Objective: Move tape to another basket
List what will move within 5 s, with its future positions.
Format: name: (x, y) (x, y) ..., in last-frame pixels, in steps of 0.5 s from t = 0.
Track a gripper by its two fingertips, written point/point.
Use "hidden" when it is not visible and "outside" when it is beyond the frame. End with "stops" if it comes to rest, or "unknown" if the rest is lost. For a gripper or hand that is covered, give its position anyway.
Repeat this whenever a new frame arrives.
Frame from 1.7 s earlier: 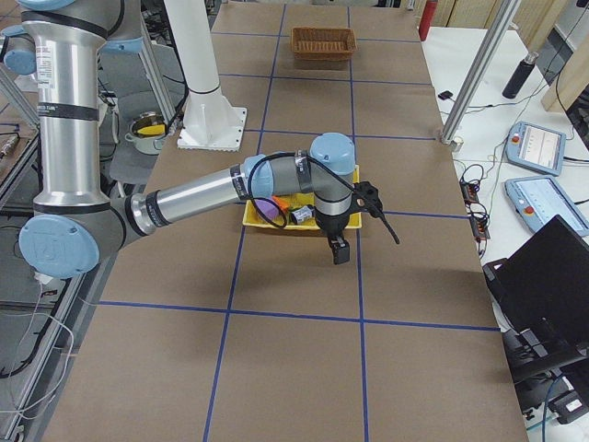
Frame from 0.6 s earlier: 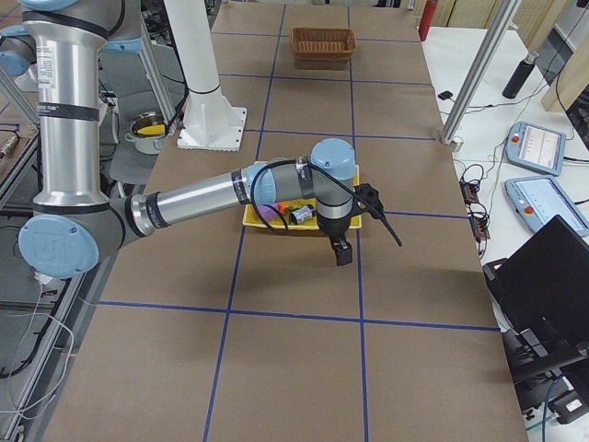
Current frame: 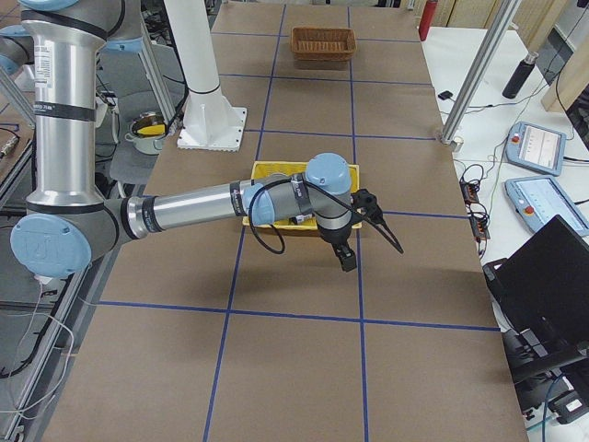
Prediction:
yellow tape roll: hidden hidden hidden hidden hidden (312, 187) (312, 187) (312, 187) (312, 187) (319, 175) (328, 157)
left gripper: (350, 271)/(350, 264) (346, 268)/(346, 262) (342, 266)/(342, 260) (339, 252)/(339, 247) (335, 229)/(336, 224) (331, 205)/(333, 201) (328, 198)/(331, 195) (325, 199)/(328, 195) (322, 200)/(326, 196) (327, 187)/(331, 184) (337, 167)/(340, 165)

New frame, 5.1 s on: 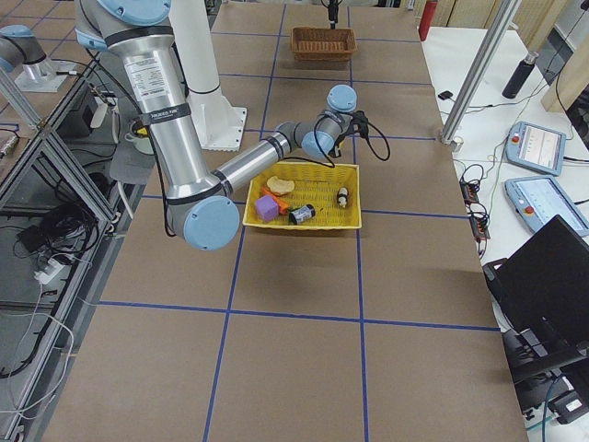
yellow tape roll: (328, 146) (319, 109) (315, 94) (315, 85) (316, 78) (318, 71) (318, 65) (317, 61) stops
left gripper: (336, 157)/(338, 155) (326, 117)/(328, 115) (320, 101)/(321, 99) (318, 93)/(319, 90) (317, 86)/(318, 82) (316, 79)/(317, 74) (316, 75)/(316, 69) (315, 73)/(315, 66) stops
right gripper: (333, 29)/(333, 26) (332, 43)/(332, 39) (330, 50)/(330, 46) (328, 52)/(328, 47) (325, 53)/(325, 47) (323, 53)/(323, 47) (321, 51)/(321, 44) (319, 49)/(319, 41) stops

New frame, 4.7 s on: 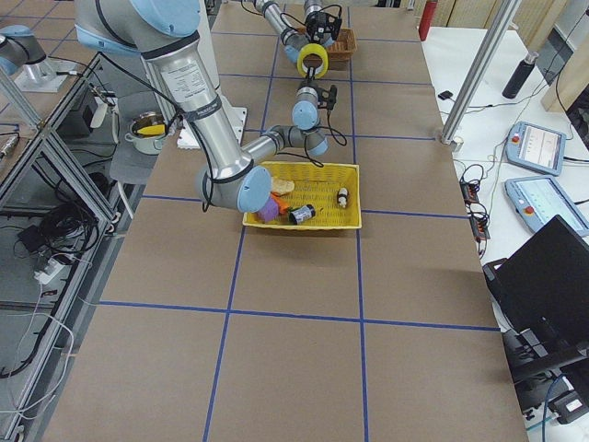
yellow tape roll: (313, 61) (313, 59) (314, 58) (321, 49) (336, 32) (341, 25) (336, 26) (332, 27) (331, 25) (330, 23) (324, 28)
left gripper: (311, 74)/(311, 67) (311, 73)/(312, 65) (312, 73)/(313, 63) (312, 78)/(314, 67) (312, 89)/(313, 79) (321, 99)/(321, 89) (336, 108)/(337, 99) (352, 117)/(352, 109) (361, 143)/(361, 133) (371, 170)/(371, 159) (378, 208)/(380, 198)
right gripper: (317, 47)/(317, 38) (317, 46)/(317, 37) (317, 45)/(317, 37) (324, 37)/(325, 30) (339, 22)/(339, 16) (343, 17)/(344, 13) (339, 22)/(339, 18) (336, 27)/(335, 23) (334, 27)/(334, 23) (332, 27)/(332, 24) (326, 32)/(326, 28)

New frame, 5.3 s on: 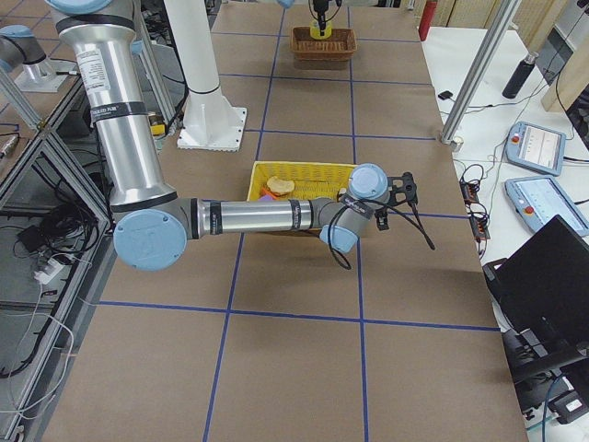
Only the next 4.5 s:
yellow tape roll: (320, 30) (320, 36) (321, 40) (321, 42) stops
left gripper: (383, 229)/(386, 220) (389, 243)/(392, 234) (395, 255)/(396, 247) (390, 262)/(392, 255) (376, 266)/(378, 259) (362, 270)/(364, 262) (352, 267)/(354, 260) stops
right gripper: (322, 35)/(322, 31) (322, 42)/(322, 39) (322, 47)/(322, 42) (322, 44)/(322, 40) (323, 36)/(323, 32) (324, 29)/(324, 25) (326, 16)/(326, 13) (325, 13)/(325, 9) stops

